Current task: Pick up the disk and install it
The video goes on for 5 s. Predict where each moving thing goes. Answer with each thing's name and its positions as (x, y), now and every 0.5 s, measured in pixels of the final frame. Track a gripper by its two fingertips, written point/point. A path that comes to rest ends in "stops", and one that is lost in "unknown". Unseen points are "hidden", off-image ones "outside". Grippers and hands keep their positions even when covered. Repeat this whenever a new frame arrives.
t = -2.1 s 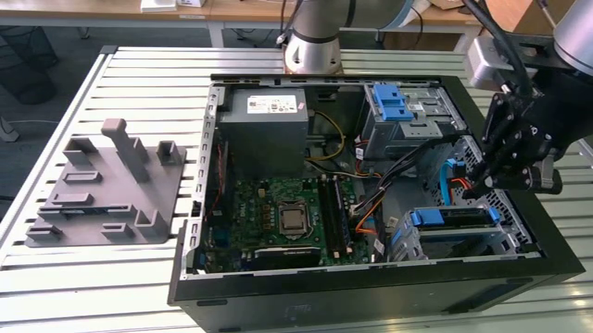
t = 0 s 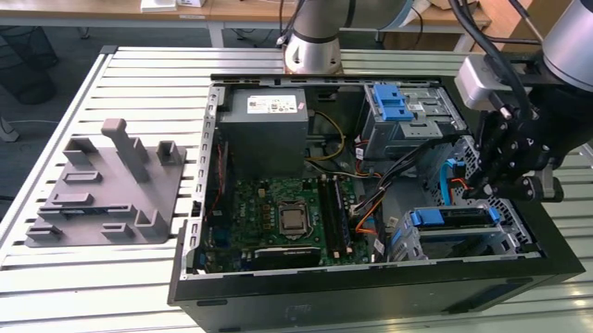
black power connector with red wires: (472, 194) (471, 195) (470, 195) (470, 195) (470, 196) (470, 197) (470, 201) (473, 204) stops
black robot gripper: (466, 189)/(470, 197) (465, 189)/(469, 198) (465, 189)/(469, 198) (464, 189)/(468, 198) (464, 189)/(468, 198) (464, 190)/(468, 199) (466, 196)/(469, 204) (468, 199)/(472, 207) stops

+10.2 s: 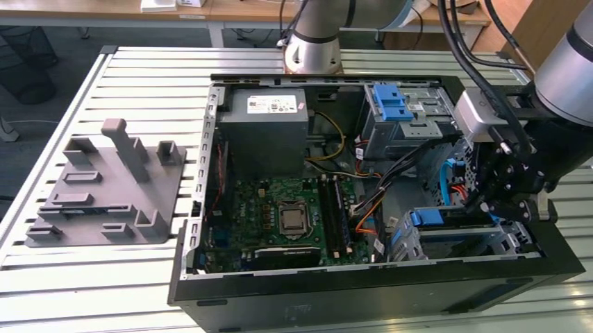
black robot gripper: (465, 203)/(469, 212) (467, 202)/(471, 210) (469, 200)/(473, 209) (470, 199)/(474, 208) (471, 197)/(475, 208) (472, 196)/(476, 207) (473, 193)/(477, 206) (473, 191)/(477, 203) (473, 188)/(477, 200) (473, 185)/(478, 198) (471, 181)/(477, 194)

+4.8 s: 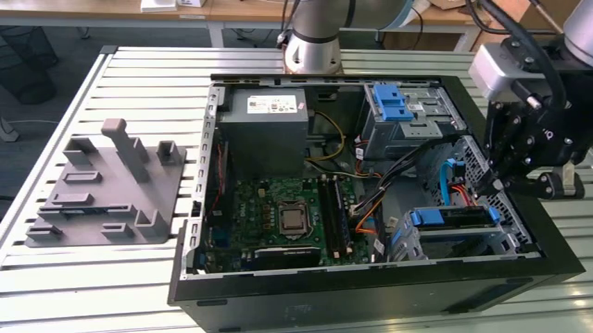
black robot gripper: (473, 183)/(478, 196) (468, 178)/(474, 191) (465, 171)/(470, 184) (462, 161)/(468, 174) (459, 158)/(464, 171) (456, 158)/(461, 171) (453, 158)/(458, 170) (452, 158)/(457, 171) (450, 160)/(455, 173) (449, 163)/(454, 176) (448, 167)/(452, 179)

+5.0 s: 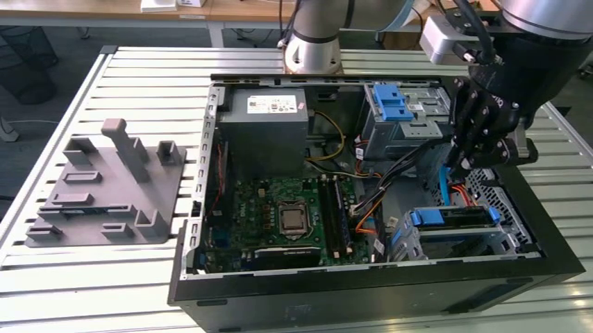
black robot gripper: (448, 167)/(452, 179) (448, 172)/(452, 182) (448, 176)/(451, 185) (447, 179)/(450, 188) (447, 184)/(451, 193) (448, 189)/(452, 198) (449, 194)/(453, 203) (449, 198)/(453, 207) stops

